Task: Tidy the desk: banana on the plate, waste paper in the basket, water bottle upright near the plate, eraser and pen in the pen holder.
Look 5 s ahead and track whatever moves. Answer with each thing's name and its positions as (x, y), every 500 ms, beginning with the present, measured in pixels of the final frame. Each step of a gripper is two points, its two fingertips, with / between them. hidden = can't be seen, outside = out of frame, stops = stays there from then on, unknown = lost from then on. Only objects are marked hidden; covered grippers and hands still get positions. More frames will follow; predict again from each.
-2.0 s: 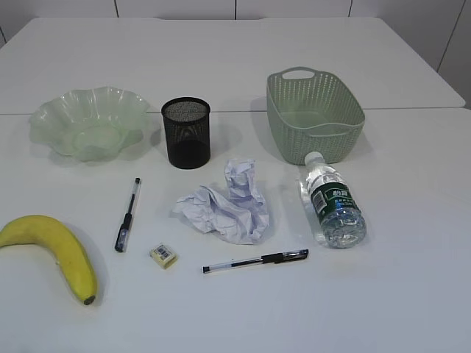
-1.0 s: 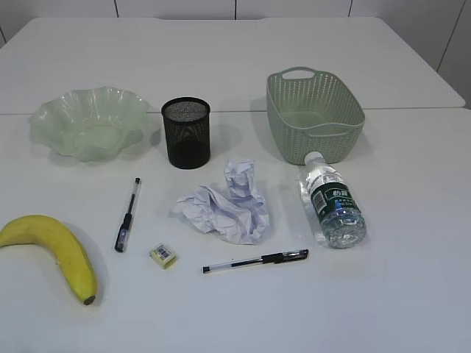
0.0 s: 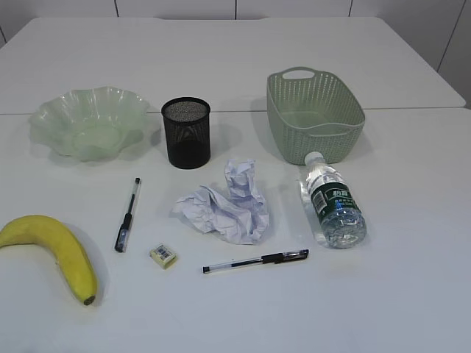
robot's left gripper: outside outside outside outside outside (2, 212)/(37, 190) (11, 247)/(40, 228) (36, 251)/(71, 228) (48, 260)/(84, 231) (53, 264)/(86, 237) (59, 256)/(81, 239)

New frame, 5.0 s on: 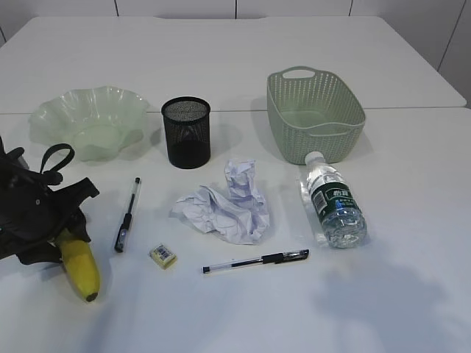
yellow banana: (66, 248) (65, 251) (63, 243) (54, 220) (36, 172) (18, 81) (33, 60) (58, 69) (69, 83) (80, 97) (87, 108)
robot's left gripper: (59, 256)/(81, 238) (57, 260)/(79, 244) (56, 256)/(76, 241) (47, 226)/(68, 211) (24, 176)/(46, 164) outside/(21, 61) (23, 41)/(47, 39) (45, 59)/(65, 53) (53, 77)/(72, 74) (70, 92)/(87, 88) (76, 100)/(93, 95)

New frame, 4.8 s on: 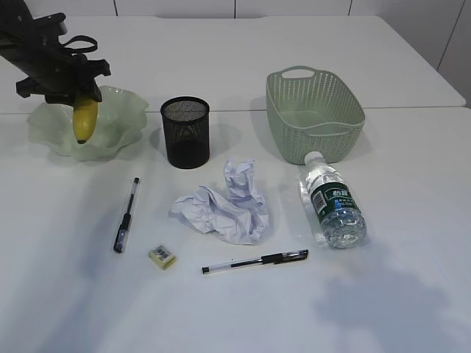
yellow banana: (85, 104) (90, 113) (93, 119) stops
robot's left gripper: (76, 99)/(93, 95) (76, 100)/(94, 95) (74, 99)/(97, 93) (63, 97)/(87, 92) (24, 60)/(53, 58) (2, 43)/(30, 41) outside outside outside stops
robot's right gripper: outside outside outside outside outside outside outside (410, 212)/(452, 199) (315, 139)/(355, 132) (240, 141)/(277, 131) (236, 167)/(269, 155)

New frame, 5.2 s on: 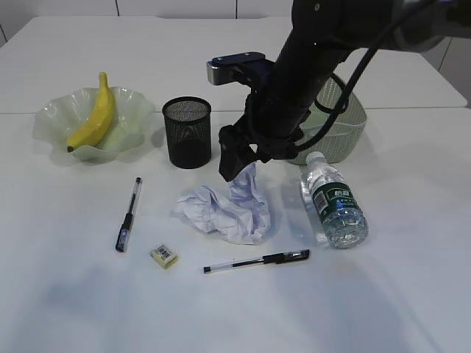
crumpled white paper: (229, 207) (229, 207) (229, 209) (231, 212) (242, 196) (272, 141) (303, 87) (315, 77) (315, 98) (315, 114) (313, 113)
robot's right gripper: (230, 174)/(260, 159) (231, 177)/(259, 161) (230, 198)/(257, 182) (236, 192)/(245, 187) (235, 176)/(236, 175) (266, 104)/(268, 103) (329, 49)/(331, 49) (330, 59)/(332, 59) (334, 63)/(336, 63) (322, 68)/(343, 67) (327, 75)/(349, 75)

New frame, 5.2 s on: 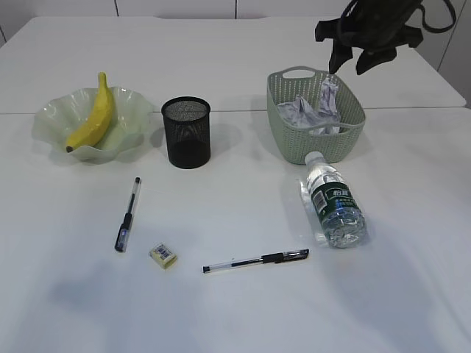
robot's right gripper: (336, 69)/(358, 70) (341, 53)/(366, 53) (302, 58)/(327, 56) (329, 127)/(353, 122) (390, 190)/(416, 182) (374, 163)/(399, 156) (343, 155)/(367, 149) (304, 160)/(334, 154) (323, 169)/(354, 165) (327, 184)/(363, 178) (330, 225)/(366, 219)

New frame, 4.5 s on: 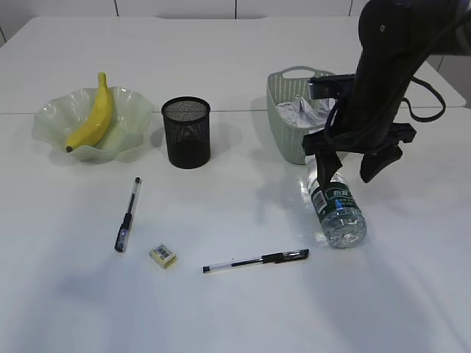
clear water bottle with green label: (334, 203) (332, 203) (330, 203) (329, 203) (329, 204) (331, 205) (338, 191) (360, 172) (371, 138) (364, 102) (353, 67)
robot's right gripper: (326, 183)/(363, 178) (330, 224)/(366, 218) (320, 214)/(355, 209) (318, 222)/(354, 218) (318, 228)/(352, 224) (323, 228)/(348, 225) (331, 214)/(357, 211) (350, 205)/(378, 200) (370, 177)/(399, 170) (351, 143)/(376, 132) (337, 114)/(361, 101)

